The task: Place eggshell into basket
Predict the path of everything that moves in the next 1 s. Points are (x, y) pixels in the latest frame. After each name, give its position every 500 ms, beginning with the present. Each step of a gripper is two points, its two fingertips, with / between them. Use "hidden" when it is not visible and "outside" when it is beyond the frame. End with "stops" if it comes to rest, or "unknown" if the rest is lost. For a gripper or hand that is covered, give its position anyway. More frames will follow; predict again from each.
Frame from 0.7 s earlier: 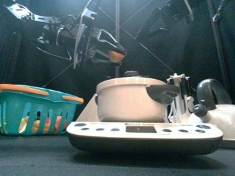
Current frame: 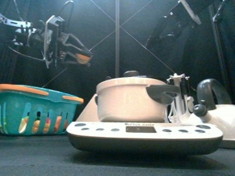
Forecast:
orange-brown eggshell: (83, 59) (65, 68) (53, 84)
left gripper: (92, 56)/(89, 65) (73, 65)/(71, 72) (61, 83)/(57, 88)
right gripper: (145, 46)/(148, 48) (152, 49)/(157, 51) (159, 51)/(164, 53)

